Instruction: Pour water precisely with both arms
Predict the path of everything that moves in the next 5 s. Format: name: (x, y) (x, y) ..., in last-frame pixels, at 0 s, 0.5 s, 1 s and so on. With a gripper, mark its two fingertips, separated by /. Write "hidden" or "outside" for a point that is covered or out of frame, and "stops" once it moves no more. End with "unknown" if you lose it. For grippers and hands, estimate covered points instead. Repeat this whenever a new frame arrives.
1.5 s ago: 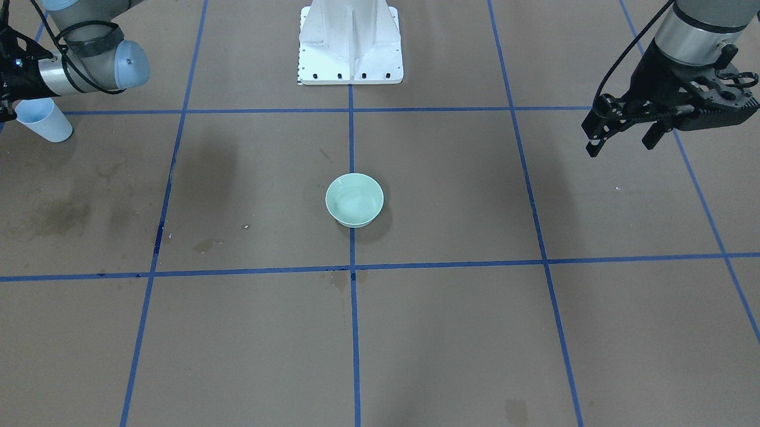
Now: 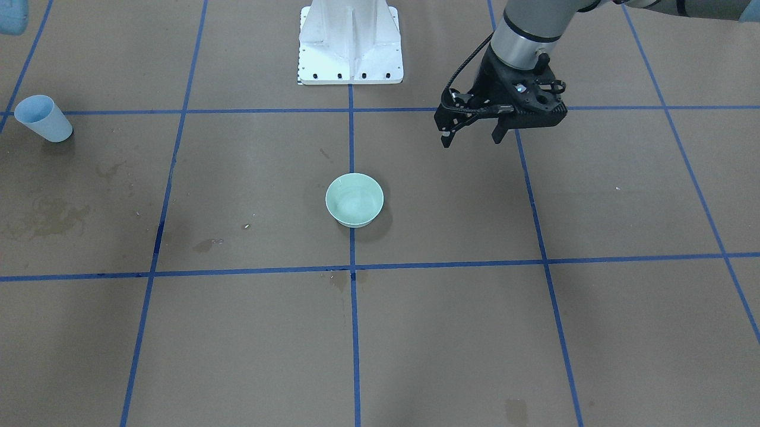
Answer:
mint green bowl: (354, 199) (354, 199) (354, 199) (354, 199) (351, 198) (347, 197) (344, 196) (421, 194) (509, 191) (552, 179) (593, 166)
robot's left gripper: (496, 140)/(450, 143) (441, 169)/(399, 172) (409, 190)/(370, 195) (403, 198)/(366, 204) (395, 199)/(365, 204) (382, 199)/(369, 201) (370, 193)/(370, 193) (408, 191)/(408, 191) (528, 188)/(527, 189) (614, 178)/(613, 178) (645, 161)/(644, 161)

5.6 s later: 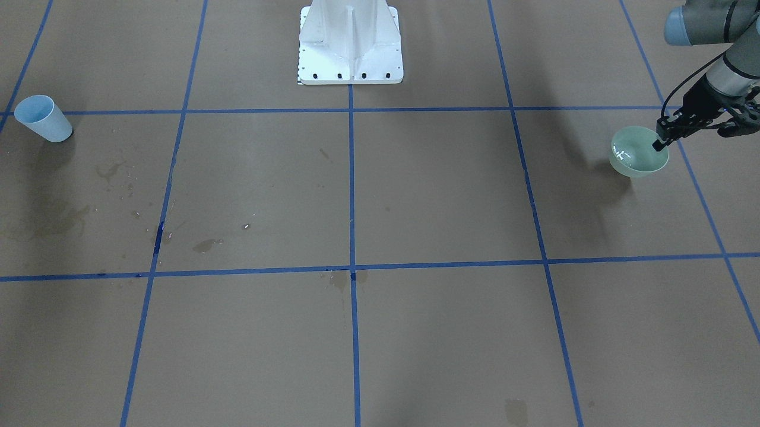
robot's left gripper: (657, 150)/(656, 150) (660, 148)/(659, 148) (662, 147)/(661, 147) (677, 145)/(651, 147) (705, 158)/(666, 159) outside/(723, 163) outside outside outside outside outside

